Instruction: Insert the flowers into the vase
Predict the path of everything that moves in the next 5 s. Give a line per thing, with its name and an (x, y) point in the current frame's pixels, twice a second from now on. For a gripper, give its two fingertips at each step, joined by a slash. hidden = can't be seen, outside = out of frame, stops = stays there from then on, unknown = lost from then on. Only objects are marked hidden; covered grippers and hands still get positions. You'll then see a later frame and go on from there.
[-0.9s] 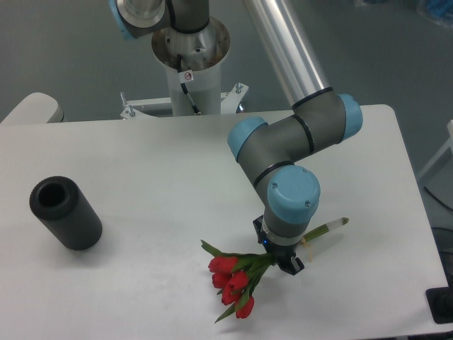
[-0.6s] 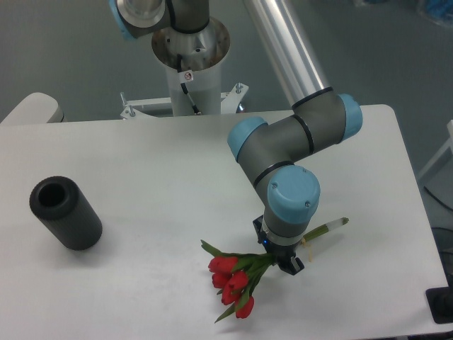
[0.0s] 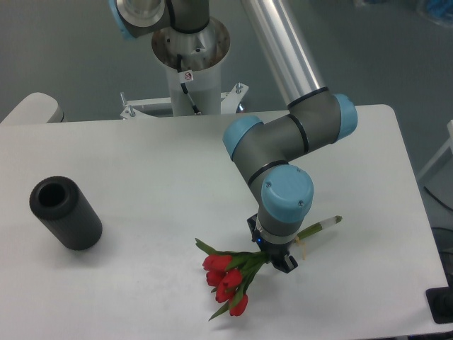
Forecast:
red tulip bouquet: (253, 267) (236, 271) (191, 275) (135, 252) (79, 229) (23, 205) (12, 181) (7, 172) (12, 176) (21, 180) (31, 188)
gripper: (270, 259)/(265, 253) (257, 260)/(253, 256) (212, 264)/(208, 259) (144, 259)/(140, 254) (99, 247)/(94, 242) (42, 209)/(38, 202) (4, 182)/(1, 174) (4, 185)/(0, 176) (6, 189)/(2, 177) (13, 195)/(8, 177) (25, 202)/(21, 180)

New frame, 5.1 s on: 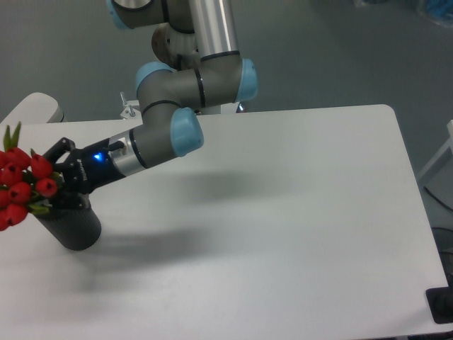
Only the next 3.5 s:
gripper: (30, 204)/(25, 182) (78, 220)/(62, 178) (123, 225)/(101, 184) (176, 239)/(148, 202) (246, 261)/(212, 230) (293, 272)/(267, 241) (283, 255)/(263, 222) (304, 270)/(284, 234)

